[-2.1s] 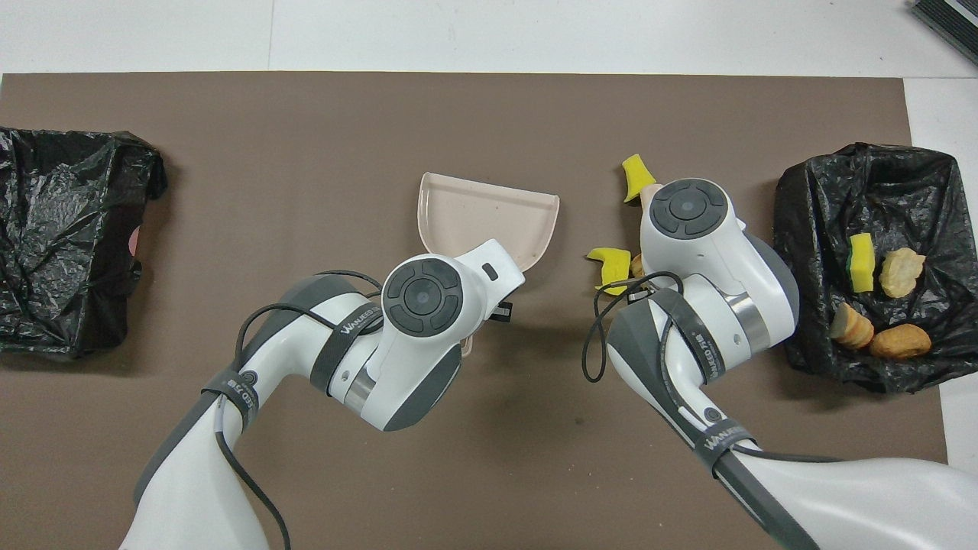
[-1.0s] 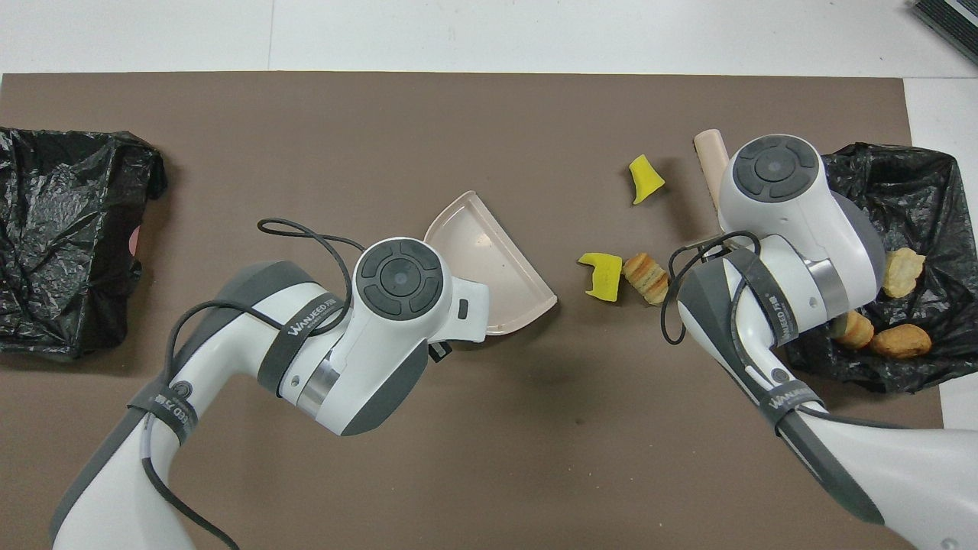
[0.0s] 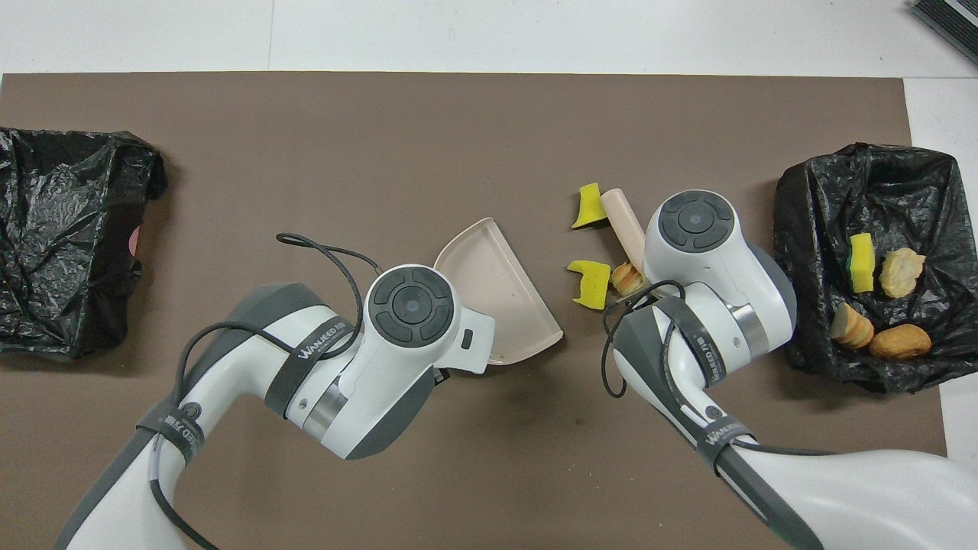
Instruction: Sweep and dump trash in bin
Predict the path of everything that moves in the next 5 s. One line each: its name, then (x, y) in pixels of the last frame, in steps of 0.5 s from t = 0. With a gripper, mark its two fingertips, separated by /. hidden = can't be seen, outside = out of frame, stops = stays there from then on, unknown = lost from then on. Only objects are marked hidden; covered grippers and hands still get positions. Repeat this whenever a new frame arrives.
beige dustpan: (484, 301) (481, 306) (480, 308) (480, 311) (480, 316) (480, 320) (478, 324) (476, 327) stops
beige hand brush: (645, 272) (580, 313) (540, 332) (557, 331) (638, 314) (661, 319) (600, 341) (537, 356) (515, 355) (522, 372) (533, 407)
yellow and green sponge piece: (590, 206) (522, 246) (497, 257) (511, 264) (599, 245) (640, 240) (585, 253) (527, 275) (503, 285) (503, 306) (508, 331)
yellow sponge piece: (590, 283) (512, 342) (493, 340) (492, 341) (491, 346) (492, 351) (491, 356) (472, 334) (468, 332) stops
striped bread piece: (630, 283) hidden hidden hidden (619, 309) (619, 309) (561, 317) (487, 311) (473, 309) stops
robot's left gripper: (420, 349)/(410, 332) (417, 353)/(407, 336) (414, 354)/(404, 338) (411, 354)/(402, 337) (410, 357)/(402, 339) (410, 363)/(403, 345) (409, 366)/(401, 348) (406, 369)/(398, 351) (405, 368)/(398, 350) (404, 368)/(397, 349) (396, 362)/(391, 343)
robot's right gripper: (673, 297)/(659, 303) (601, 345)/(587, 351) (551, 375)/(537, 381) (580, 376)/(564, 382) (679, 355)/(662, 358) (704, 356)/(688, 358) (618, 380)/(602, 384) (549, 402)/(535, 407) (539, 405)/(523, 410) (566, 409)/(550, 414) (570, 459)/(555, 467)

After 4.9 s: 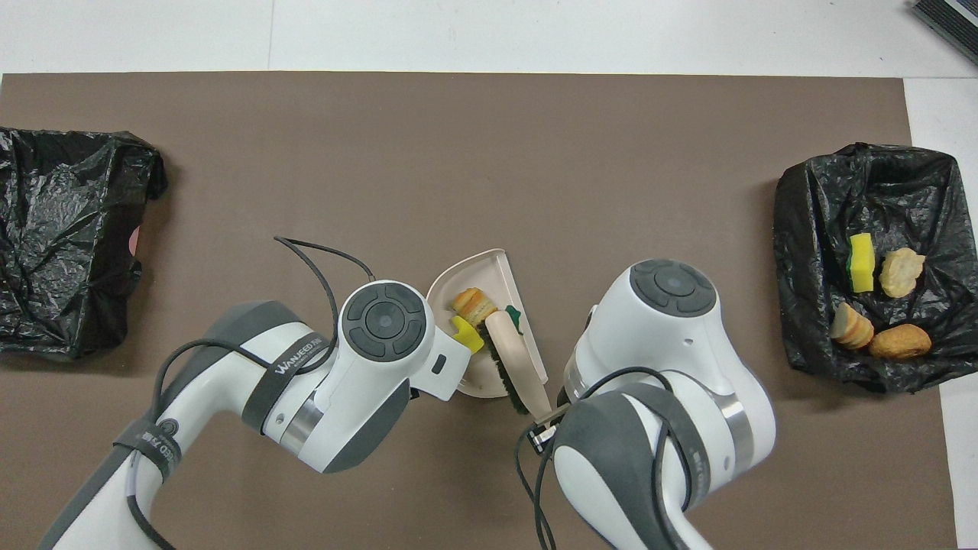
beige dustpan: (469, 328) (464, 327) (459, 318) (427, 297) (319, 271) (173, 253) (47, 248) (6, 240) hidden hidden hidden
beige hand brush: (533, 394) (532, 470) (520, 502) (517, 498) (488, 465) (451, 437) (450, 429) stops
yellow and green sponge piece: (510, 322) (498, 371) (492, 369) (459, 350) (354, 329) (205, 316) (65, 312) (2, 307) hidden hidden hidden
yellow sponge piece: (465, 336) (456, 337) (448, 332) (415, 312) (307, 289) (165, 273) (41, 269) hidden hidden hidden hidden
striped bread piece: (475, 309) (474, 310) (468, 303) (439, 281) (337, 255) (194, 238) (59, 233) (0, 226) hidden (12, 219) (34, 214)
robot's left gripper: (399, 363)/(393, 345) (390, 353)/(386, 335) (383, 344)/(380, 326) (347, 320)/(344, 301) (238, 294)/(237, 274) (71, 282)/(70, 260) outside outside outside outside outside
robot's right gripper: (568, 445)/(553, 452) (575, 520)/(560, 529) outside outside (505, 520)/(488, 522) (458, 484)/(442, 485) (467, 461)/(447, 463) (483, 444)/(423, 449) (540, 396)/(473, 402) (652, 332)/(579, 344) (793, 279)/(717, 298)

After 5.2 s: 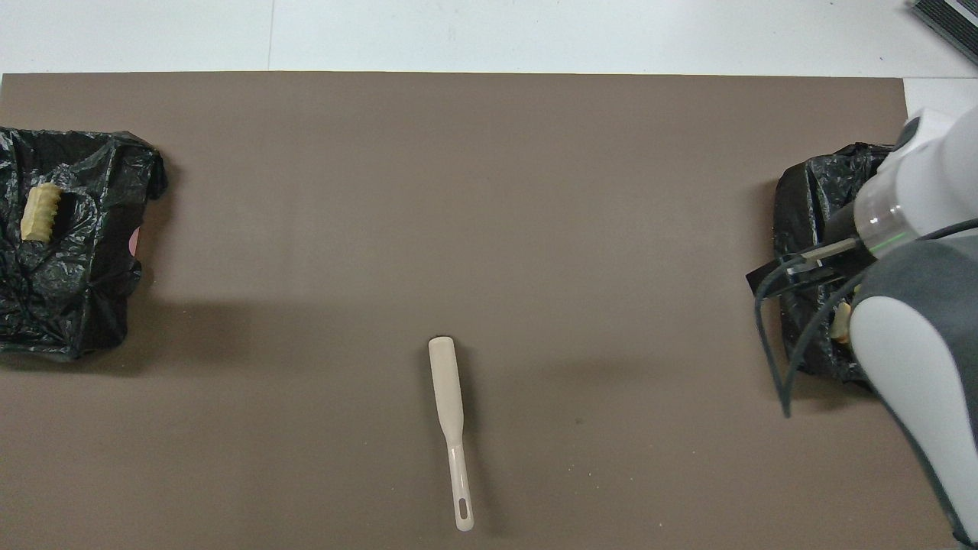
robot's right gripper: (832, 270)/(756, 290) (919, 263)/(840, 278) (915, 276)/(835, 288) (901, 281)/(821, 293) stops

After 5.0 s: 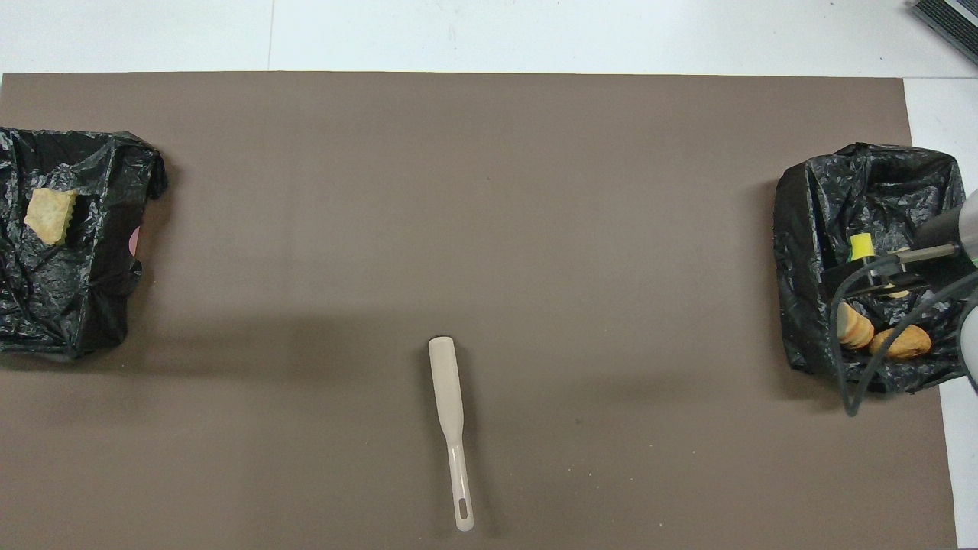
beige dustpan: hidden hidden hidden hidden (43, 184) (166, 173) (312, 167) (411, 172) (436, 184) (440, 196) (440, 199)
robot's left gripper: outside outside outside outside outside (88, 224)/(71, 205) (272, 240)/(251, 230) (408, 241)/(388, 239) (439, 250)/(420, 250) (449, 257)/(417, 256) (422, 237)/(361, 238)

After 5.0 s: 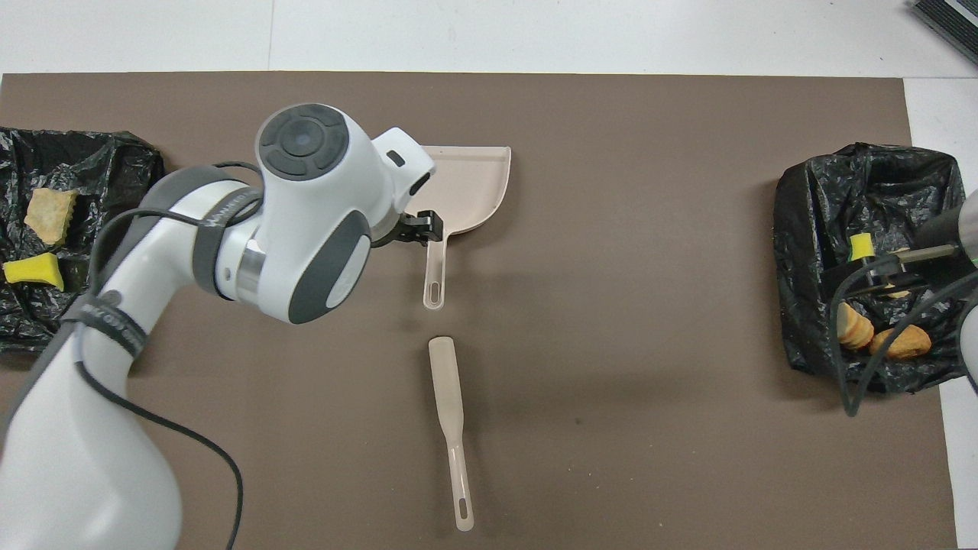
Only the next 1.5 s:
robot's left gripper: (424, 238)/(363, 238) (242, 237)/(163, 229) (102, 283)/(6, 271) (70, 278)/outside

